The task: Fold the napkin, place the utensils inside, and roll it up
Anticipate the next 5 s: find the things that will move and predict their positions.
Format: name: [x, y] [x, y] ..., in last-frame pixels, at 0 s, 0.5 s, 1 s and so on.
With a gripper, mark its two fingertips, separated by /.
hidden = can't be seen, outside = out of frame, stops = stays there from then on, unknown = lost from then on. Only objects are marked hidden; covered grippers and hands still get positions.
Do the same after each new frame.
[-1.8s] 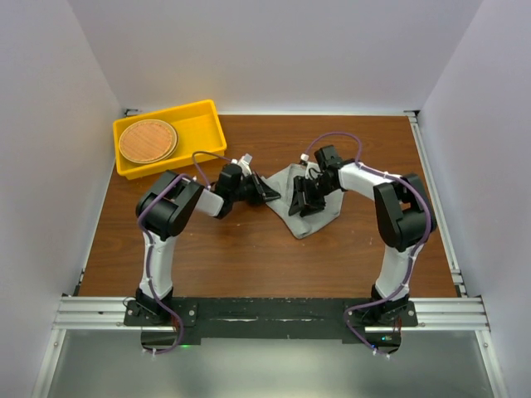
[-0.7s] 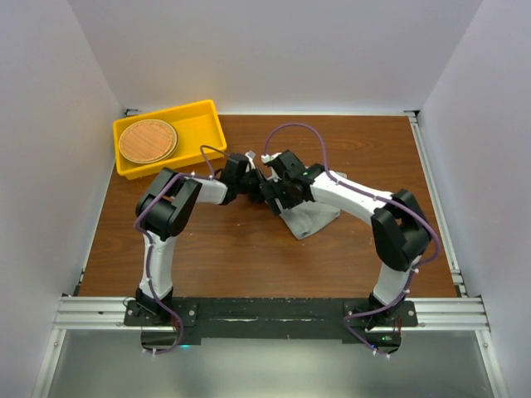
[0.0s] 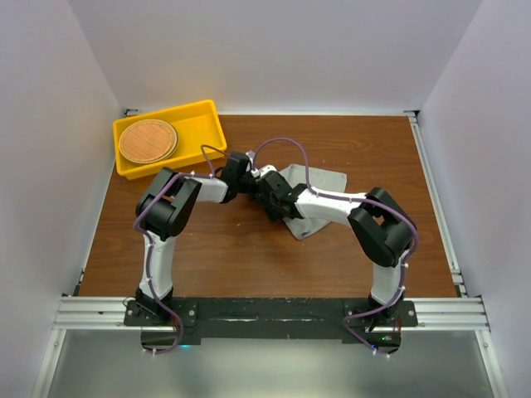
robot's left gripper: [279, 195]/[279, 195] [271, 190]/[272, 189] [249, 189]/[263, 178] [268, 201]/[280, 191] [269, 194]/[274, 191] [267, 196]/[272, 193] [265, 198]/[270, 195] [264, 199]/[269, 196] [266, 197]/[266, 197] [257, 187]/[270, 180] [274, 178]/[275, 178]
robot's right gripper: [274, 214]/[287, 206] [278, 210]/[279, 209] [279, 208]/[280, 208] [280, 210]/[281, 210] [281, 209]/[282, 209] [274, 215]/[287, 211] [271, 217]/[287, 206] [271, 218]/[284, 209] [276, 213]/[277, 213] stops

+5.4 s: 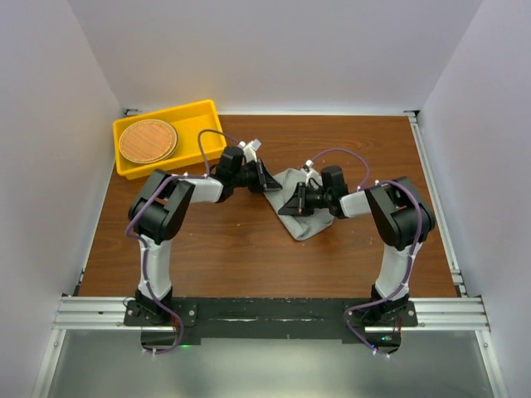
grey cloth napkin: [301, 202] [304, 204] [304, 205] [304, 206] [306, 206] [306, 206] [305, 206] [309, 208] stops
robot's left gripper: [281, 187]/[281, 187] [281, 197]/[281, 197] [281, 199]/[281, 199] [281, 199]/[281, 199] [281, 201]/[281, 201] [281, 199]/[281, 199] [267, 179]/[272, 178] [288, 192]/[288, 192] [287, 196]/[287, 196] stops
robot's right gripper: [281, 214]/[281, 214] [284, 215]/[291, 217] [302, 234]/[308, 235] [294, 224]/[311, 220] [275, 222]/[293, 212] [284, 217]/[286, 216] [285, 215]/[286, 215] [288, 218]/[288, 218] [289, 216]/[292, 218] [298, 225]/[309, 224] [306, 227]/[317, 225]

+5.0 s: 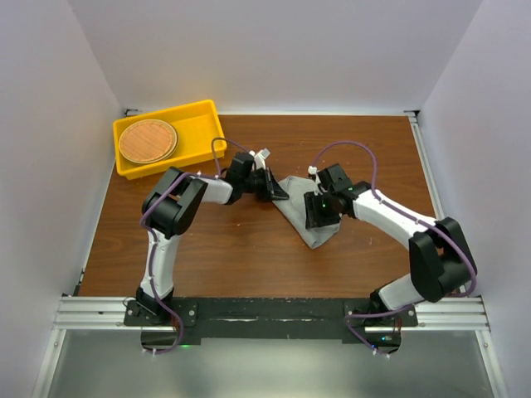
grey cloth napkin: [309, 209] [309, 209] [309, 210] [301, 210] [295, 220] [297, 221] [301, 220] [302, 220] [301, 221] [304, 225] [303, 227]
robot's left gripper: [287, 197]/[287, 197] [287, 198]/[287, 198] [286, 198]/[286, 198] [251, 169]/[255, 167] [265, 188]/[268, 186] [276, 201]/[278, 200] [280, 201]/[280, 201] [281, 202]/[281, 202] [277, 202]/[278, 202] [264, 180]/[269, 177] [287, 206]/[287, 206]
robot's right gripper: [306, 227]/[317, 225] [278, 216]/[293, 208] [287, 212]/[290, 210] [275, 210]/[276, 210] [274, 220]/[275, 220] [276, 221]/[277, 222] [279, 220]/[286, 221] [280, 234]/[299, 227] [285, 227]/[289, 225] [291, 233]/[292, 232] [287, 234]/[288, 235]

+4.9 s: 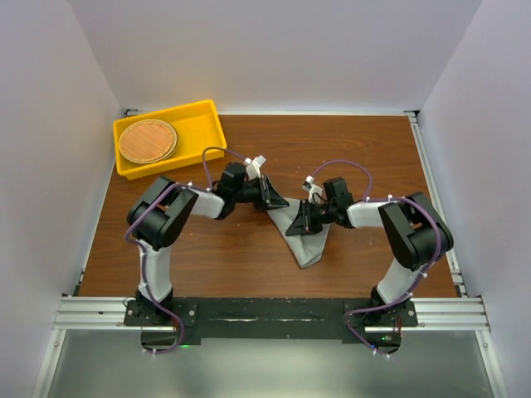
grey cloth napkin: [303, 227] [304, 226] [304, 226] [303, 226] [298, 226] [280, 228] [275, 231] [276, 232] [277, 233] stops
robot's left gripper: [288, 204]/[288, 204] [286, 208]/[286, 208] [287, 208]/[287, 208] [286, 209]/[286, 209] [279, 206]/[280, 205] [237, 181]/[253, 173] [242, 220]/[259, 211] [246, 223]/[255, 216] [251, 221]/[252, 220] [252, 225]/[253, 224] [249, 230]/[256, 224]
robot's right gripper: [287, 234]/[288, 235] [283, 232]/[296, 231] [306, 250]/[319, 248] [277, 229]/[297, 221] [283, 225]/[284, 225] [259, 231]/[260, 230] [258, 231]/[259, 231] [259, 230]/[260, 230] [258, 240]/[273, 230] [260, 249]/[275, 233] [268, 245]/[270, 243]

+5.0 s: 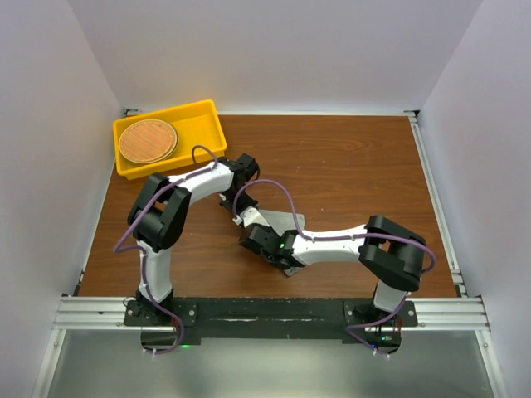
robot's left gripper: [251, 229]/[255, 225] [235, 217]/[258, 203] [261, 214]/[269, 209] [269, 219]/[269, 219] [272, 219]/[272, 219] [272, 219]/[272, 219] [270, 219]/[270, 219] [253, 195]/[260, 192] [273, 199]/[277, 197] [275, 214]/[276, 213] [276, 216]/[276, 216]
robot's right gripper: [268, 245]/[270, 243] [270, 243]/[272, 242] [271, 243]/[272, 243] [274, 241]/[277, 241] [279, 237]/[293, 236] [270, 248]/[287, 232] [272, 242]/[283, 231] [271, 236]/[274, 234] [269, 240]/[271, 240] [272, 238]/[275, 238] [271, 237]/[287, 233]

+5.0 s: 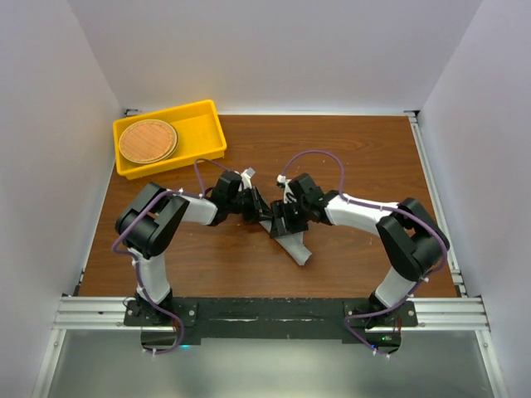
grey cloth napkin: [285, 236] [285, 236] [283, 236] [279, 236] [277, 238] [282, 240] [283, 240] [283, 240] [282, 240] [278, 238] [271, 235]
robot's left gripper: [276, 216]/[276, 216] [276, 217]/[276, 217] [277, 218]/[277, 218] [256, 198]/[260, 194] [273, 209]/[276, 206] [272, 217]/[275, 215] [272, 217]/[275, 215] [272, 218]/[275, 216] [272, 218]/[274, 216] [269, 219]/[272, 216] [244, 196]/[253, 189]
robot's right gripper: [271, 236]/[285, 233] [270, 234]/[289, 221] [271, 234]/[284, 224] [273, 231]/[276, 229] [269, 236]/[271, 237] [272, 236]/[275, 236] [273, 242]/[286, 238] [288, 245]/[295, 242] [266, 239]/[283, 223] [267, 238]/[278, 227] [266, 229]/[268, 228]

